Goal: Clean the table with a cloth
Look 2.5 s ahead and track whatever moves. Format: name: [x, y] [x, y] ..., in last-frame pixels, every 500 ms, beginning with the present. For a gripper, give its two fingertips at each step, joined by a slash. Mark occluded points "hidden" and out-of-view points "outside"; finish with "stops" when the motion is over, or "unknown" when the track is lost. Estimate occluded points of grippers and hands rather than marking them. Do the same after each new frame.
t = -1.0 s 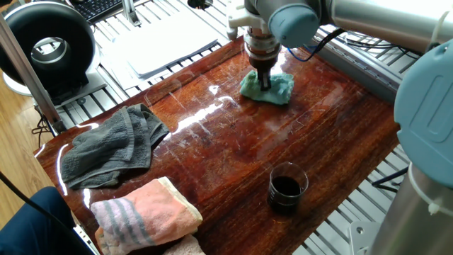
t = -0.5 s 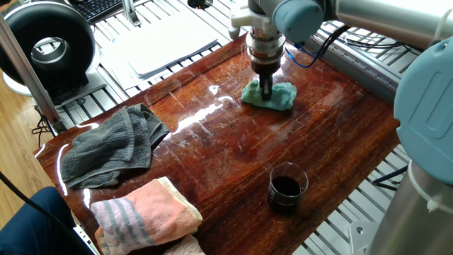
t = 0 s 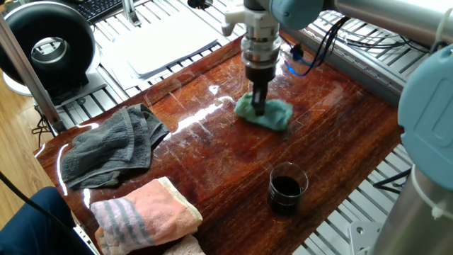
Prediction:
green cloth: [264, 112] [249, 128] [231, 145] [222, 151] stops
gripper: [261, 111]/[261, 111] [245, 129]/[245, 129] [218, 142]/[226, 137] [213, 136]/[223, 129] [238, 108]/[238, 107] [247, 98]/[247, 98]

